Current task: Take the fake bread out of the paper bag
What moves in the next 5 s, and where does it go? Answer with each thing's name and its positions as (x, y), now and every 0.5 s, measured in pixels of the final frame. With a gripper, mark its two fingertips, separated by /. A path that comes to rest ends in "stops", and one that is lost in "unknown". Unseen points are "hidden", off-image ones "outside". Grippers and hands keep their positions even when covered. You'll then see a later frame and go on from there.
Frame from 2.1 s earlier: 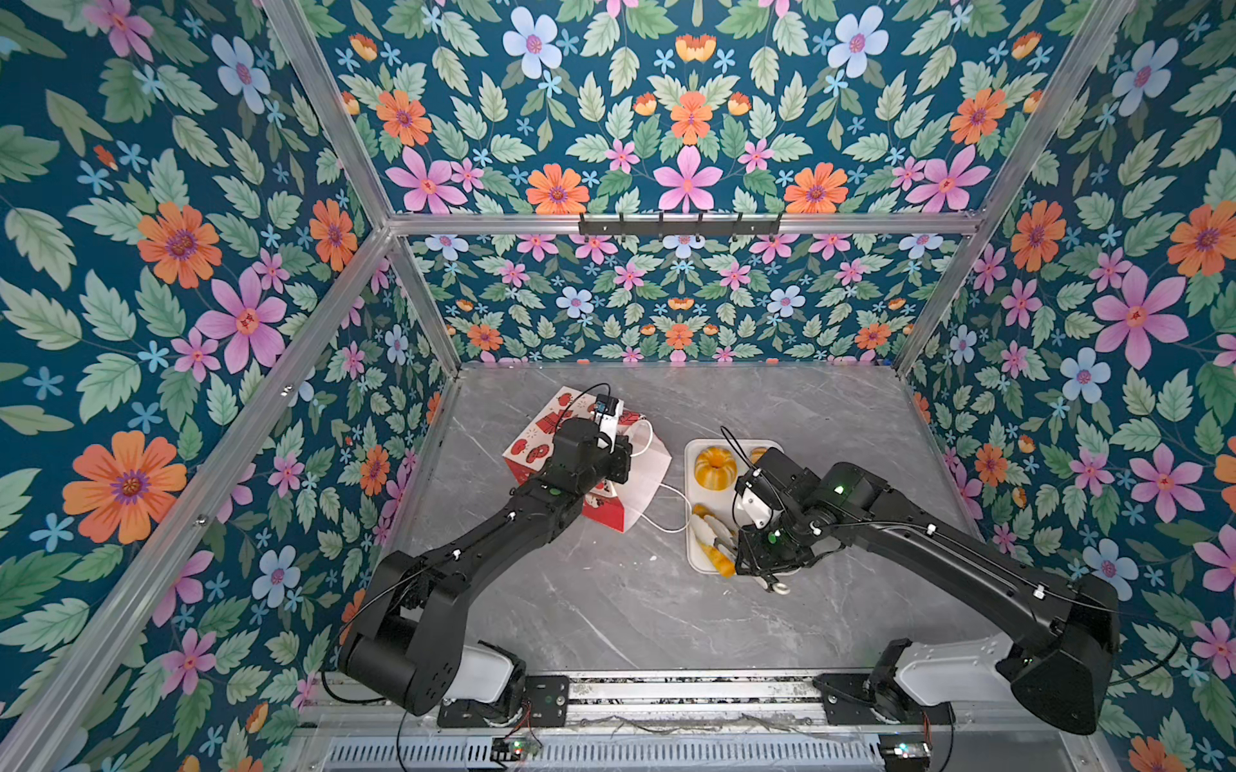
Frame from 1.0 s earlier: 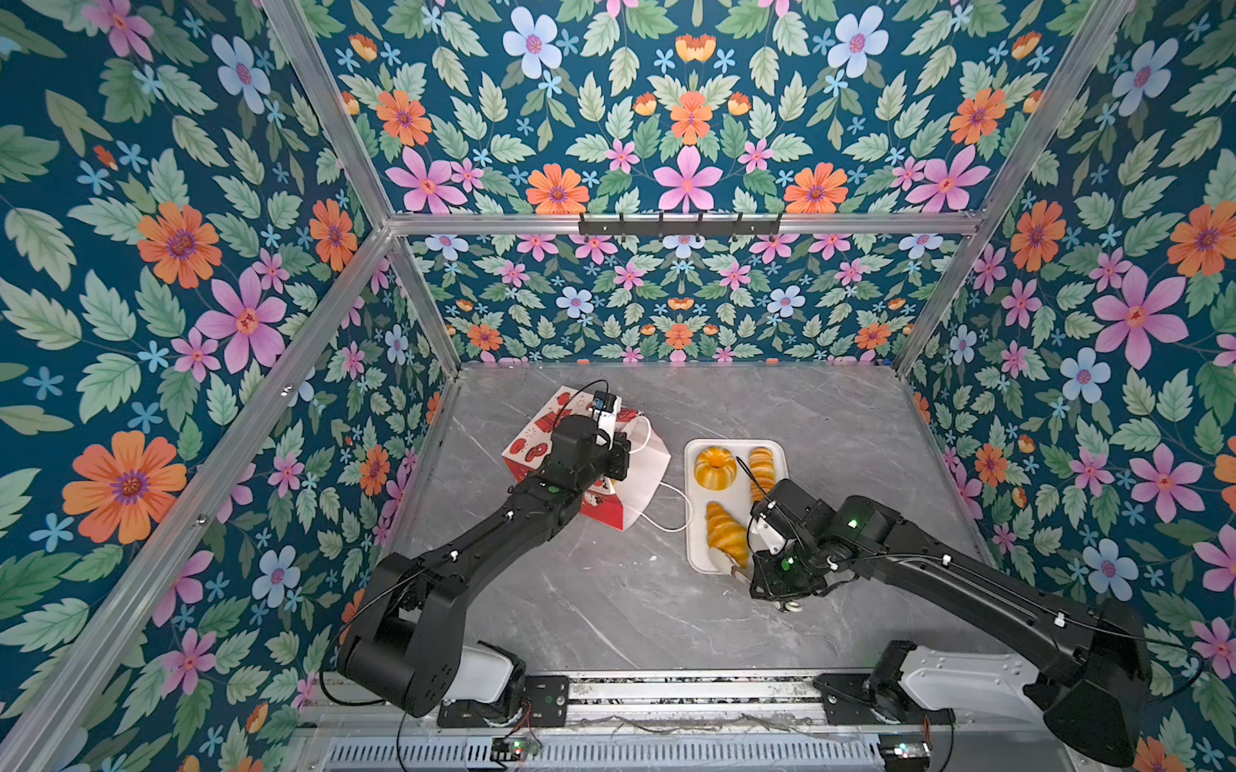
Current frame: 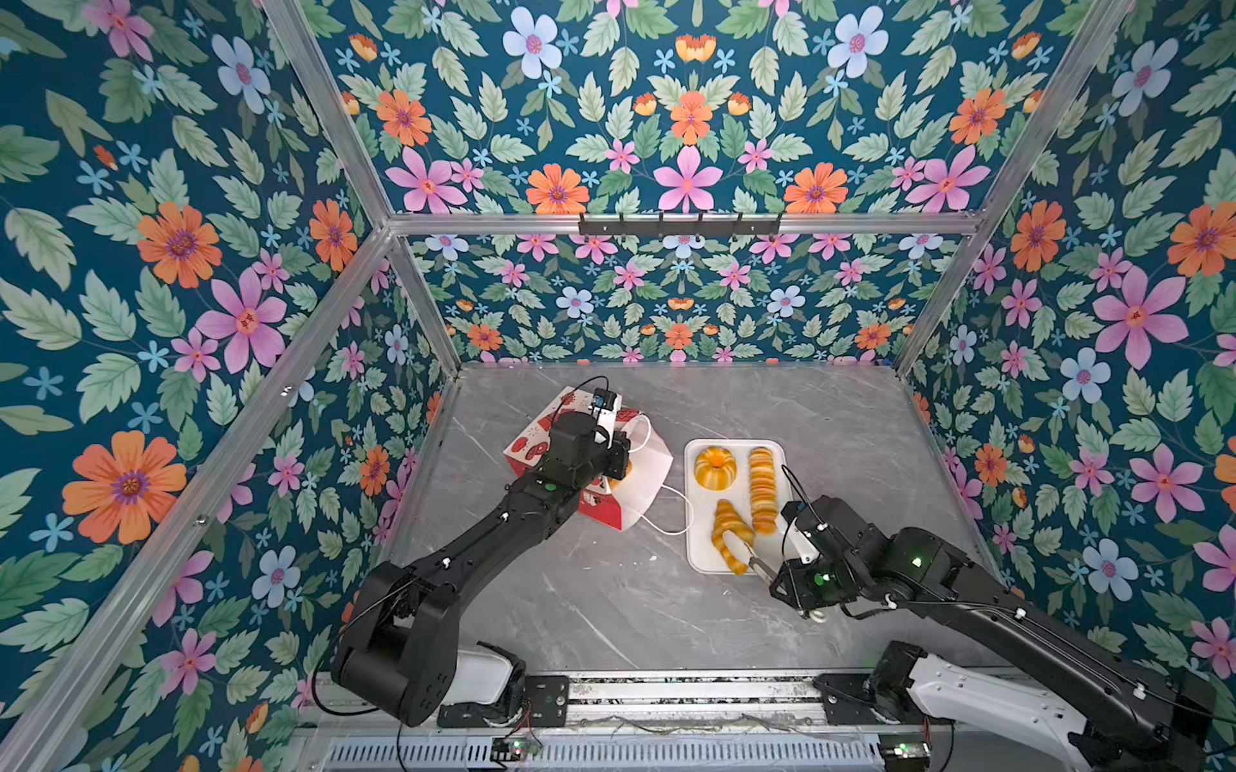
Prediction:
yellow striped croissant: (732, 537) (729, 534) (716, 525) stops
white-tipped tongs: (769, 573) (774, 577) (763, 566) (744, 542) (682, 501) (657, 492) (652, 488) (647, 486) (653, 488) (685, 496) (722, 507)
right gripper: (771, 591)/(784, 575) (774, 596)/(788, 579) (755, 583)/(769, 565) (747, 564)/(761, 546) (683, 518)/(695, 502) (662, 504)/(674, 490) (660, 501)/(671, 488) (657, 500)/(668, 486) (663, 502)/(674, 488) (693, 513)/(705, 498) (727, 527)/(741, 511)

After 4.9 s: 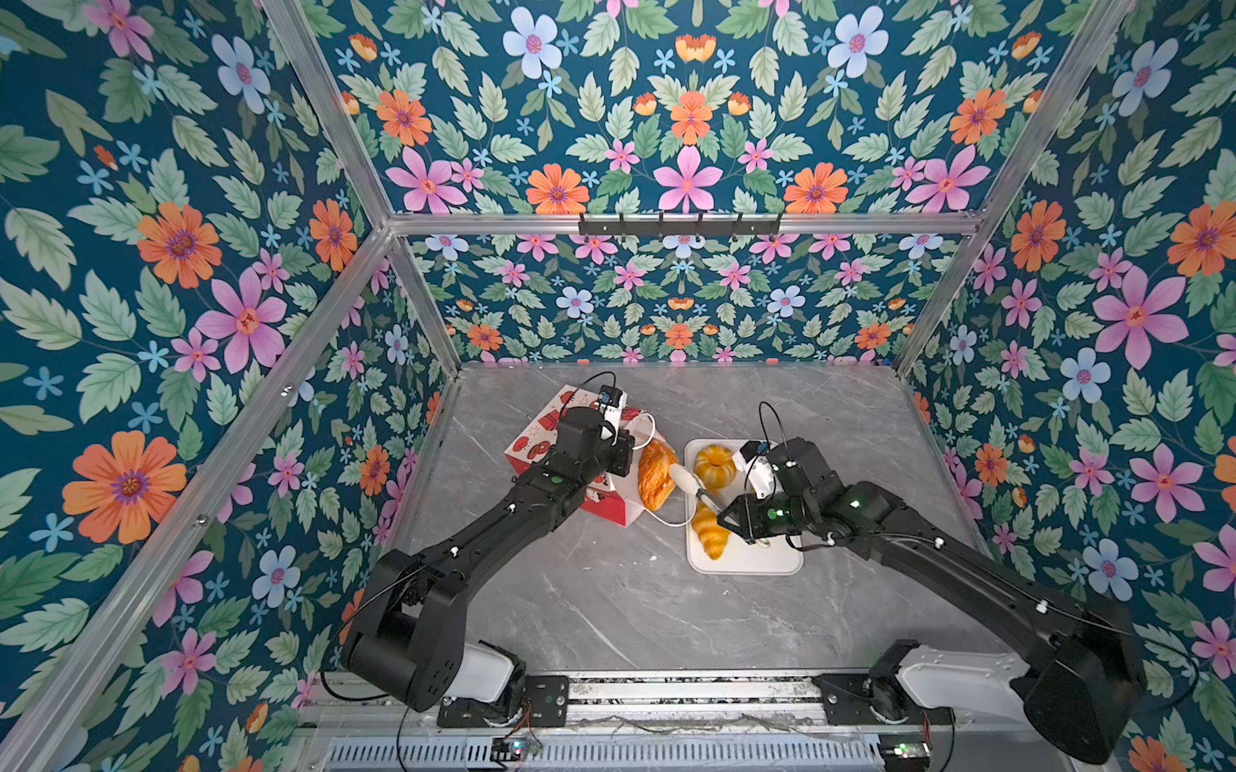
orange-brown triangular pastry: (657, 475) (711, 489) (749, 510) (757, 526) stops
white-tipped tongs: (711, 502) (767, 528) (804, 554) (811, 568) (809, 564) (775, 534) (711, 505) (647, 485) (635, 476) (627, 469) (626, 467)
right gripper: (717, 521)/(730, 506) (770, 550)/(784, 535) (806, 577)/(819, 561) (811, 590)/(825, 574) (807, 587)/(822, 570) (777, 559)/(793, 542) (719, 527)/(733, 511) (656, 501)/(668, 488) (645, 488)/(657, 474) (640, 478)/(652, 465) (638, 475)/(650, 462)

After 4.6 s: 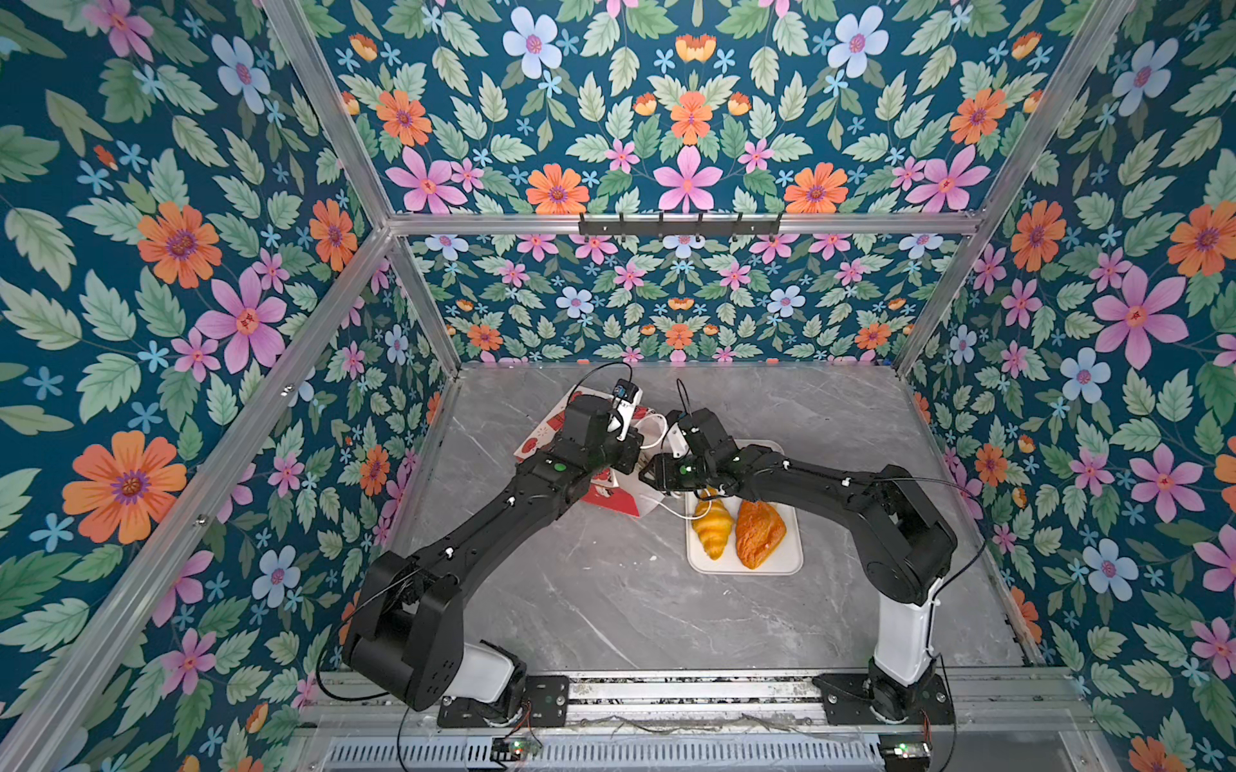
small yellow striped roll: hidden hidden hidden hidden (645, 463) (649, 467) (656, 463) (657, 465) (648, 475) (679, 478) (734, 470)
white-tipped tongs: (626, 467) (626, 467) (635, 473) (667, 476) (687, 487) (695, 488) (692, 492) (681, 490) (685, 490) (724, 504) (772, 504)
right gripper: (639, 477)/(651, 463) (638, 475)/(649, 462) (642, 482)/(654, 469) (663, 488)/(676, 474) (684, 503)/(698, 489) (691, 507)/(706, 492) (693, 509)/(707, 494) (686, 508)/(700, 492) (691, 511)/(704, 496) (732, 528)/(747, 514) (778, 531)/(793, 519)

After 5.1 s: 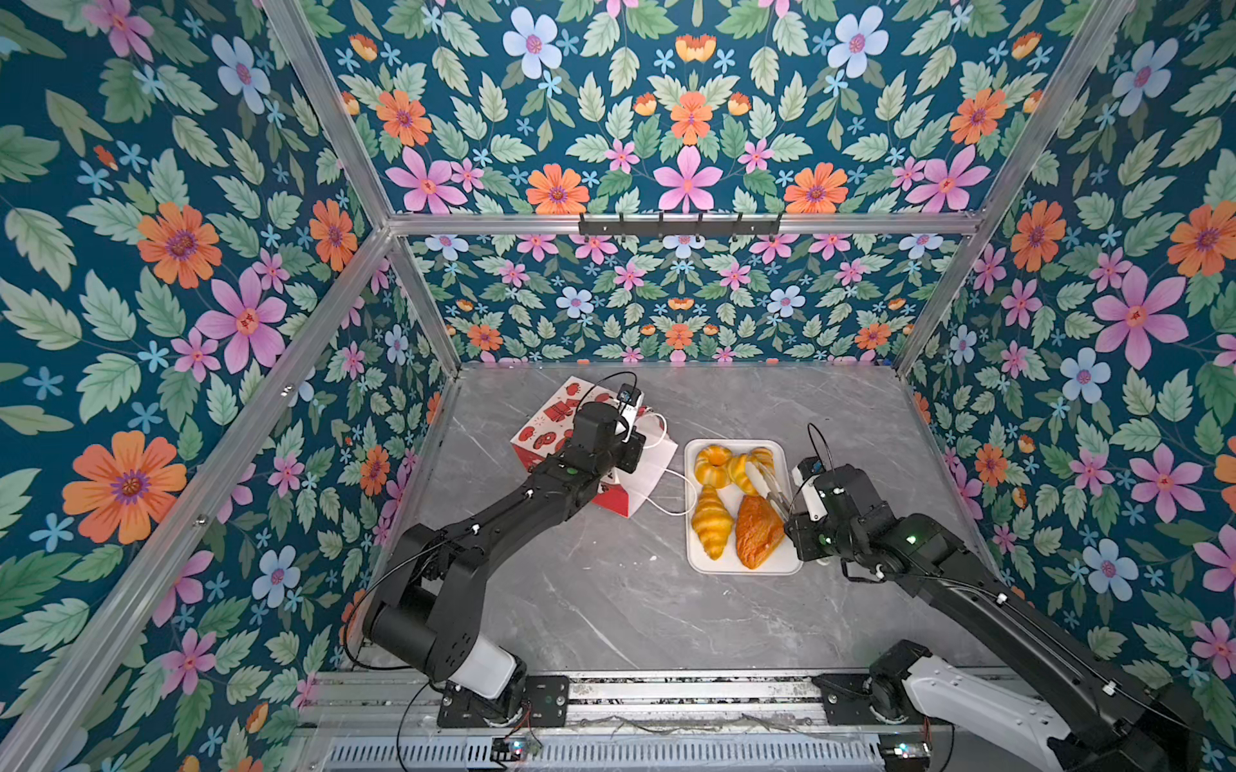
white-tipped tongs: (778, 504) (783, 492) (788, 484) (793, 488) (787, 484) (783, 484) (779, 484) (775, 484) (771, 483) stops
right gripper: (784, 531)/(800, 519) (781, 512)/(798, 504) (784, 505)/(802, 497) (790, 509)/(807, 501) (783, 503)/(801, 495) (780, 503)/(797, 494) (777, 502)/(794, 492) (772, 502)/(789, 491) (767, 502)/(784, 490) stops

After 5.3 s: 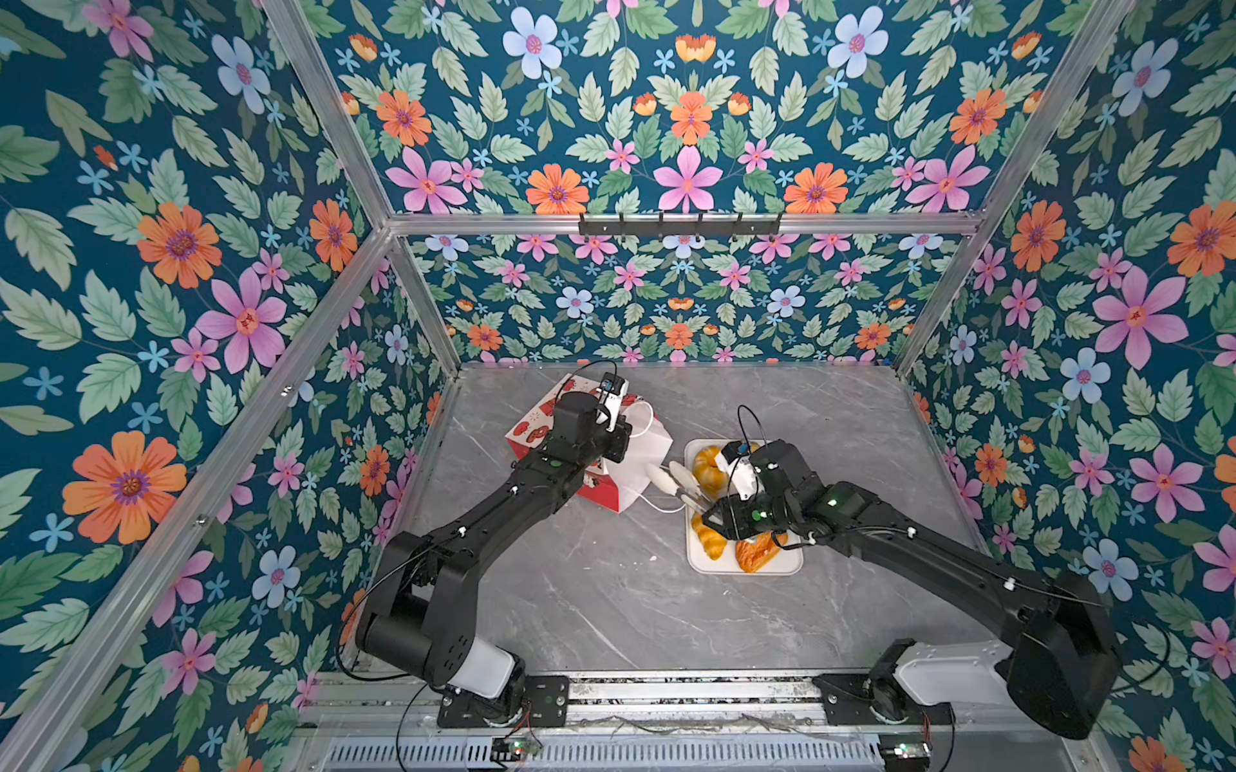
pale cream bread piece: hidden hidden hidden hidden hidden hidden hidden (661, 471) (708, 465) (745, 468) (745, 477)
white-tipped tongs: (697, 498) (649, 484) (637, 484) (628, 483) (626, 482) (655, 490) (678, 496) (706, 501) (751, 506) (777, 500) (774, 500)
left gripper: (620, 436)/(626, 442) (626, 427)/(631, 432) (637, 444)/(643, 450) (642, 449)/(648, 455) (643, 452)/(649, 457) (643, 454)/(649, 459) (643, 451)/(649, 457) (643, 449)/(649, 455) (640, 450)/(646, 456) (635, 459)/(641, 464) (633, 461)/(639, 467)
right gripper: (701, 519)/(717, 504) (659, 506)/(672, 492) (643, 502)/(655, 488) (633, 497)/(645, 483) (631, 498)/(643, 484) (653, 500)/(666, 486) (678, 511)/(692, 497) (708, 521)/(722, 508) (754, 529)/(770, 516) (777, 520)/(793, 510) (770, 516)/(788, 506)

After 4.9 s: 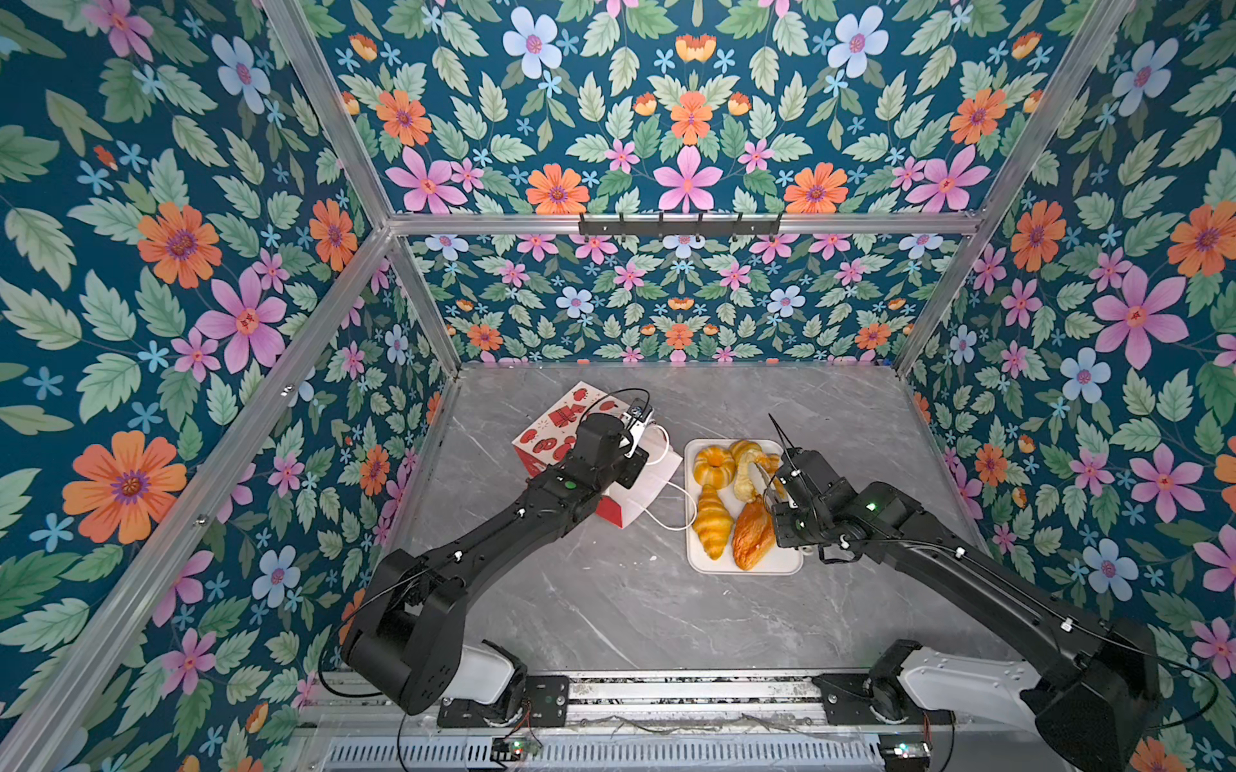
white-tipped tongs: (774, 500) (772, 500) (770, 497) (735, 494) (669, 491) (643, 484) (633, 483) (635, 484) (643, 486) (677, 494) (707, 502)
right gripper: (771, 515)/(788, 506) (769, 517)/(787, 506) (769, 517)/(787, 505) (737, 516)/(753, 503) (672, 511)/(686, 496) (645, 502)/(659, 486) (637, 499)/(649, 483) (639, 499)/(651, 484) (647, 500)/(661, 486) (679, 512)/(693, 499) (709, 525)/(724, 511)

